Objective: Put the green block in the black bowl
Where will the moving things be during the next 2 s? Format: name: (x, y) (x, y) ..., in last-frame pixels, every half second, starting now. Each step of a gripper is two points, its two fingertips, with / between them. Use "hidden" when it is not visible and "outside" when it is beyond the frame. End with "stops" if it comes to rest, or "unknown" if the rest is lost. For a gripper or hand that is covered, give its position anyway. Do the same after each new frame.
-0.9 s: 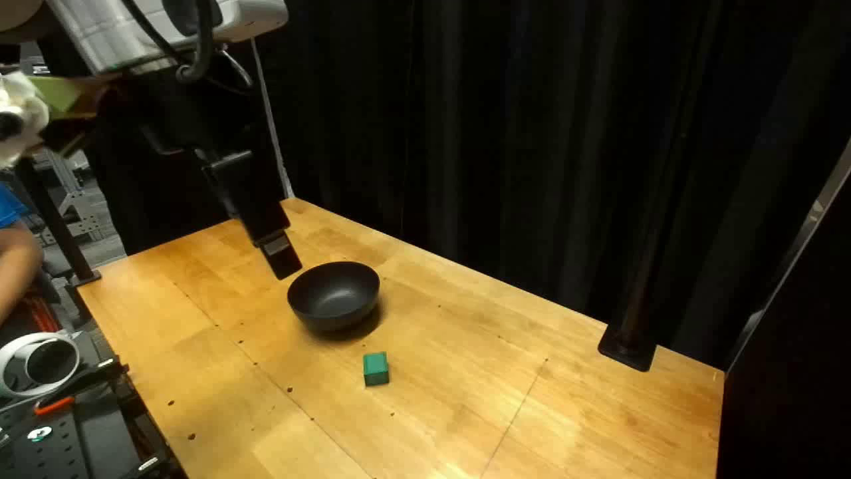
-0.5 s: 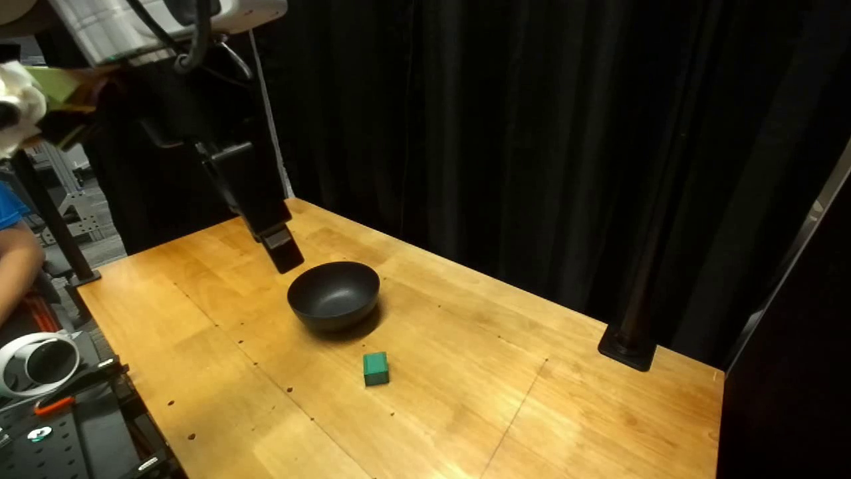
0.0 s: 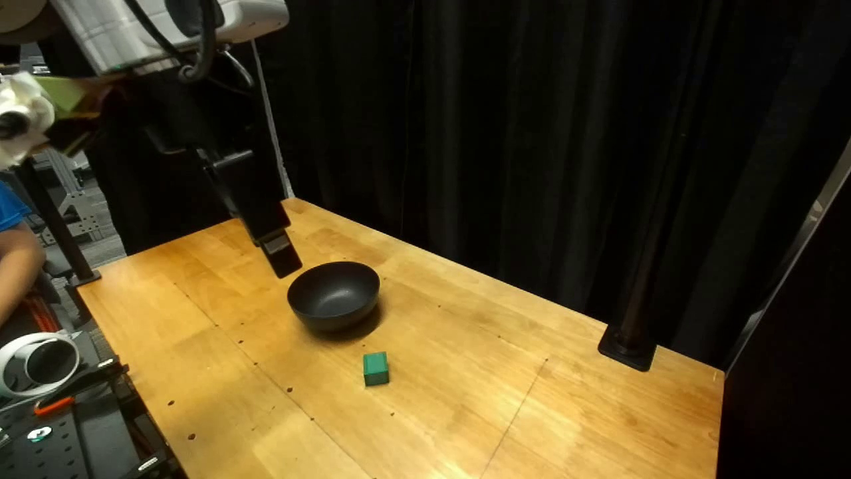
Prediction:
black robot gripper: (290, 273)/(266, 247) (310, 296)/(288, 274) (353, 333)/(331, 308) (384, 376)/(366, 349) (390, 386)/(378, 367)

